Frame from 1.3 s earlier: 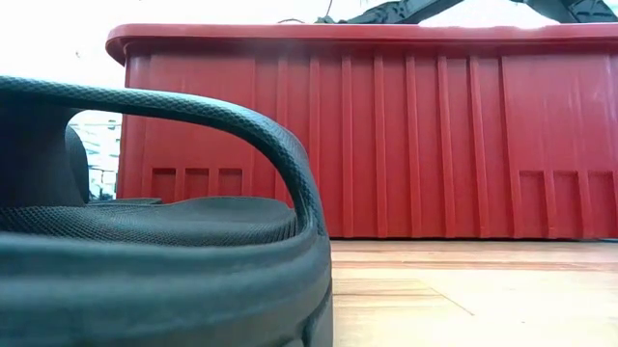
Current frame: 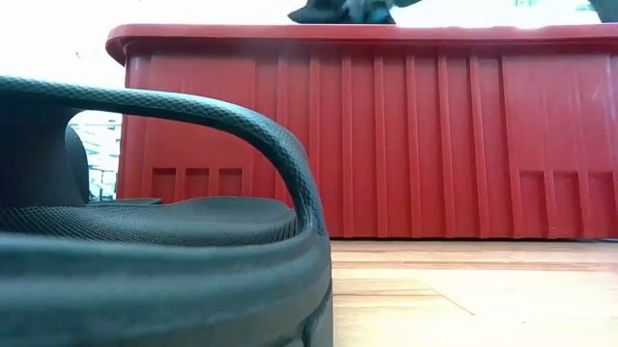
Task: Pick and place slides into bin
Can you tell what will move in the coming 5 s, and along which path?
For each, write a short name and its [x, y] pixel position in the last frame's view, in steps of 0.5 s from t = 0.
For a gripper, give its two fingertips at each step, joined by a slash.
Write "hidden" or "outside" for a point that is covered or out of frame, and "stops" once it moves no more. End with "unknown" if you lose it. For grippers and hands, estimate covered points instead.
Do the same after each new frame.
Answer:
black slide sandal: [145, 231] [145, 231] [145, 231] [145, 231] [145, 231] [145, 231] [145, 231] [145, 231] [145, 231] [145, 231] [174, 156]
robot's left gripper: outside outside outside outside outside outside outside outside [184, 91]/outside [135, 155]/[52, 46] [77, 74]/[60, 51]
robot's right gripper: [291, 13]/[291, 13] outside outside outside outside outside outside outside stops

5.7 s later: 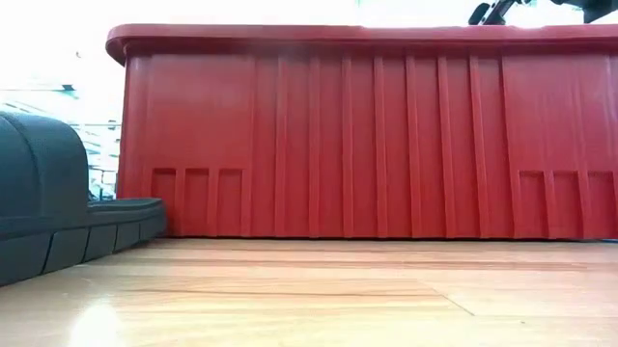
black slide sandal: hidden hidden [343, 0] [347, 0] [342, 0] [338, 0] [299, 0] [287, 1] [294, 1] [284, 0] [275, 0]

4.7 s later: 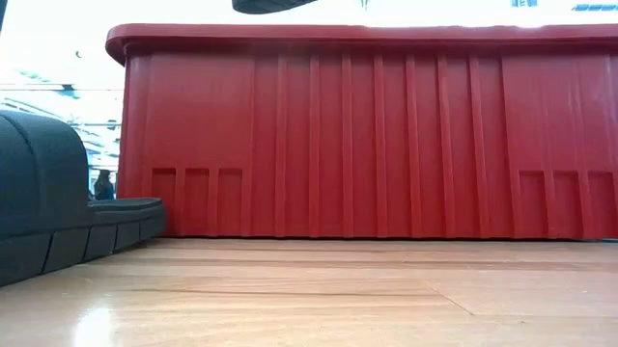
black slide sandal: [280, 0] [272, 0] [266, 0] hidden [372, 8] [430, 29] hidden hidden hidden hidden hidden
robot's right gripper: outside outside outside outside outside [439, 55]/[439, 55] [462, 105]/[462, 105] [486, 156]/[486, 155] [490, 154]/[495, 152] [489, 147]/[497, 147] [437, 78]/[438, 88]

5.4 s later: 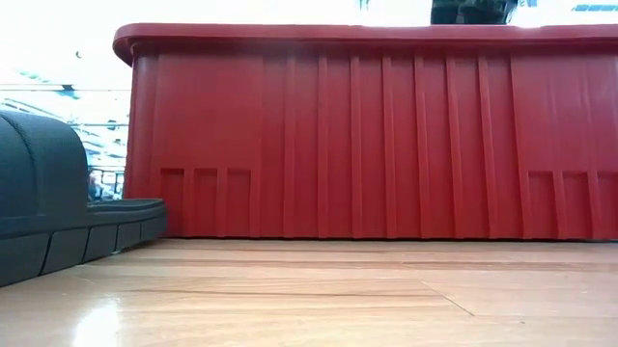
robot's right gripper: [449, 69]/[448, 84] [455, 114]/[452, 129] [466, 130]/[462, 145] [465, 142]/[462, 154] [481, 150]/[477, 163] [508, 142]/[507, 142] [522, 140]/[522, 140] [518, 153]/[513, 161] [514, 140]/[507, 153] [470, 108]/[469, 117] outside

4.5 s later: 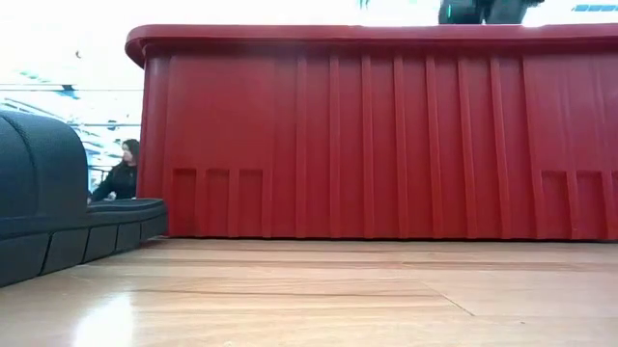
black slide sandal: [50, 200] [50, 200] [50, 200] [50, 200] [50, 200] [50, 200] [50, 200] [42, 141] [24, 21] hidden hidden
robot's right gripper: [470, 108]/[469, 117] outside outside outside outside outside outside outside outside outside outside

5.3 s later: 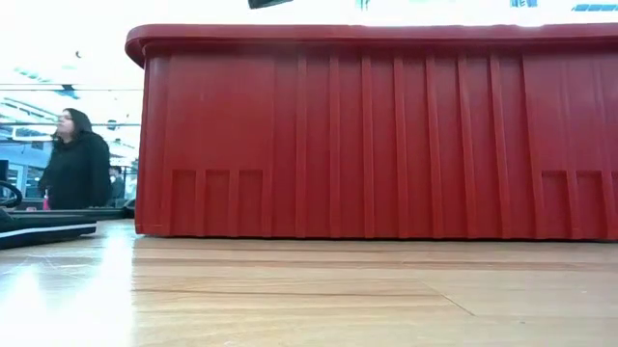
black slide sandal: [272, 0] [338, 3] [346, 12] [342, 13] [339, 13] [336, 14] [336, 17] [331, 17] [332, 18] [343, 19] hidden
robot's right gripper: outside outside outside outside outside outside outside [368, 6]/[365, 3] [339, 12]/[340, 6] [355, 19]/[355, 18] [391, 54]/[391, 54]

